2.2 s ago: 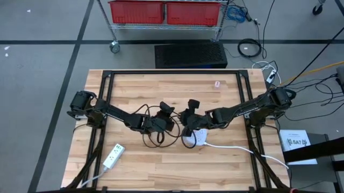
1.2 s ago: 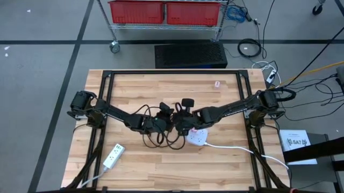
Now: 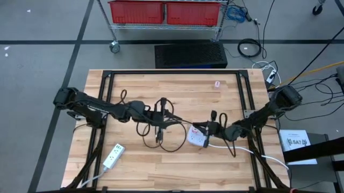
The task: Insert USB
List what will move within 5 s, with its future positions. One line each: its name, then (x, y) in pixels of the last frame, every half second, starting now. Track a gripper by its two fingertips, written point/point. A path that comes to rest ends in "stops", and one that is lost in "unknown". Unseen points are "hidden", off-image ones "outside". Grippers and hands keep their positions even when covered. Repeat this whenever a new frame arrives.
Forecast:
robot's left gripper: (182, 118)/(181, 121) (176, 111)/(176, 114) (170, 110)/(170, 113) (177, 115)/(177, 117) (184, 122)/(183, 125) (185, 122)/(185, 122) (187, 120)/(187, 120) (188, 121)/(188, 122) (189, 120)/(189, 120) stops
robot's right gripper: (193, 124)/(193, 124) (190, 126)/(190, 126) (189, 126)/(189, 126) (185, 125)/(185, 125) (184, 123)/(184, 123) (183, 122)/(183, 122) (185, 119)/(186, 116) (191, 123)/(192, 118) (186, 124)/(187, 120) (188, 123)/(188, 122) (194, 125)/(194, 125)

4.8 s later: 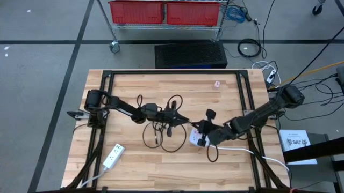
square white power strip: (200, 137) (200, 137) (200, 137) (200, 138) (201, 139) (203, 139) (206, 141) stops
long black USB cable: (174, 133) (174, 132) (174, 132) (174, 131) (174, 131) (173, 131) (172, 131) (169, 128) (170, 128) (178, 137) (180, 139)
robot's left gripper: (189, 119)/(189, 121) (189, 119)/(188, 121) (189, 119)/(188, 121) (189, 119)/(188, 121) (189, 119)/(188, 121) (189, 120)/(189, 121) (191, 120)/(191, 122) (182, 107)/(182, 109) (178, 102)/(178, 104) (192, 136)/(191, 138) (201, 137)/(201, 139)
robot's right gripper: (192, 124)/(192, 124) (196, 127)/(196, 127) (197, 127)/(197, 127) (195, 128)/(195, 128) (197, 129)/(197, 129) (200, 130)/(200, 130) (203, 132)/(203, 132) stops

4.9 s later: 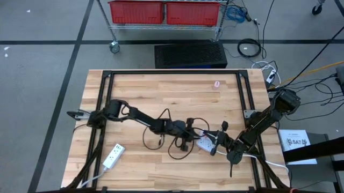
square white power strip: (207, 141) (207, 142) (207, 141) (207, 140) (208, 139) (208, 139) (207, 138) (207, 136) (211, 138) (216, 142) (222, 146)
long black USB cable: (180, 139) (181, 140) (181, 140) (181, 139) (181, 139) (181, 139) (181, 139) (182, 138) (183, 138) (186, 140) (189, 141)
robot's left gripper: (201, 137)/(201, 139) (201, 136)/(201, 137) (201, 136)/(201, 136) (201, 136)/(201, 136) (200, 136)/(200, 137) (200, 136)/(200, 137) (200, 136)/(200, 137) (197, 130)/(197, 130) (191, 121)/(191, 121) (180, 106)/(180, 106) (161, 119)/(161, 120)
robot's right gripper: (204, 132)/(204, 132) (206, 133)/(206, 133) (207, 131)/(207, 131) (205, 131)/(206, 130) (204, 132)/(206, 130) (204, 134)/(206, 130) (206, 136)/(207, 130) (210, 137)/(211, 132) (211, 139)/(211, 139) (224, 149)/(224, 149) (223, 157)/(223, 157)

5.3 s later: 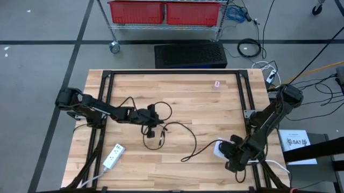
square white power strip: (225, 149) (235, 150) stops
long black USB cable: (191, 142) (196, 141) (198, 141) (199, 140) (199, 140) (199, 140) (199, 140) (204, 137) (209, 135) (212, 136) (213, 140)
short black USB cable: (153, 136) (154, 136) (155, 136) (156, 137) (156, 137) (156, 137) (156, 137) (160, 135) (161, 133) (157, 131) (156, 131)
robot's left gripper: (164, 123)/(164, 123) (163, 120)/(163, 120) (163, 119)/(163, 119) (158, 126)/(158, 126) (157, 129)/(157, 129) (156, 131)/(156, 131) (156, 130)/(156, 130) (155, 130)/(155, 130) (149, 128)/(149, 129) (141, 124)/(141, 124) (151, 127)/(151, 127)
robot's right gripper: (226, 155)/(226, 155) (242, 156)/(242, 156) (215, 138)/(215, 138) (196, 120)/(196, 120) (188, 125)/(188, 125) (194, 122)/(194, 122) (195, 124)/(195, 124) (196, 127)/(196, 127) (219, 121)/(219, 121) (226, 127)/(226, 127) (208, 134)/(208, 134)

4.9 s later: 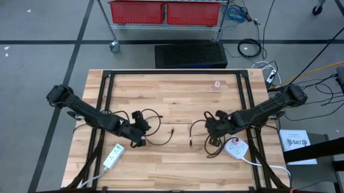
square white power strip: (236, 148) (236, 148) (236, 148) (236, 148) (237, 151) (239, 154) (240, 158) stops
long black USB cable: (212, 138) (216, 145) (214, 151) (215, 151) (215, 152) (215, 154) stops
long white power strip: (114, 156) (114, 156) (114, 156) (114, 156) (114, 156) (114, 156) (114, 156) (114, 157) (114, 157) (119, 155) (136, 137)
robot's left gripper: (150, 127)/(150, 127) (149, 128)/(149, 128) (149, 128)/(149, 128) (149, 127)/(149, 127) (149, 128)/(149, 128) (149, 131)/(149, 131) (137, 137)/(137, 137) (125, 142)/(125, 142) (119, 147)/(119, 147) (119, 150)/(119, 150) (137, 131)/(137, 131)
robot's right gripper: (211, 130)/(211, 130) (220, 149)/(220, 149) (217, 143)/(217, 143) (218, 125)/(218, 125) (230, 131)/(230, 131) (227, 150)/(227, 150) (213, 135)/(213, 135) (208, 111)/(208, 111) (201, 111)/(201, 111) (202, 110)/(202, 110) (203, 98)/(203, 98)

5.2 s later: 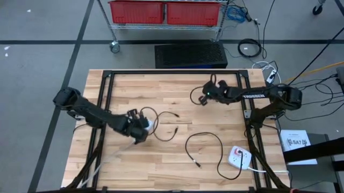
long white power strip: (144, 130) (128, 142) (123, 147) stops
small pink USB charger: (217, 84) hidden hidden hidden (188, 93) (191, 105) (190, 110) hidden hidden hidden (192, 113)
robot's left gripper: (143, 124)/(143, 124) (149, 112)/(149, 113) (149, 112)/(149, 112) (153, 113)/(153, 113) (161, 111)/(161, 111) (166, 115)/(166, 115) (166, 119)/(166, 119) stops
robot's right gripper: (206, 91)/(206, 91) (212, 86)/(216, 85) (213, 85)/(221, 83) (204, 90)/(206, 89) (181, 97)/(182, 95) (189, 110)/(191, 107) (189, 113)/(191, 110) (185, 114)/(188, 109) (186, 113)/(189, 105) (199, 109)/(199, 109) (196, 111)/(196, 111)

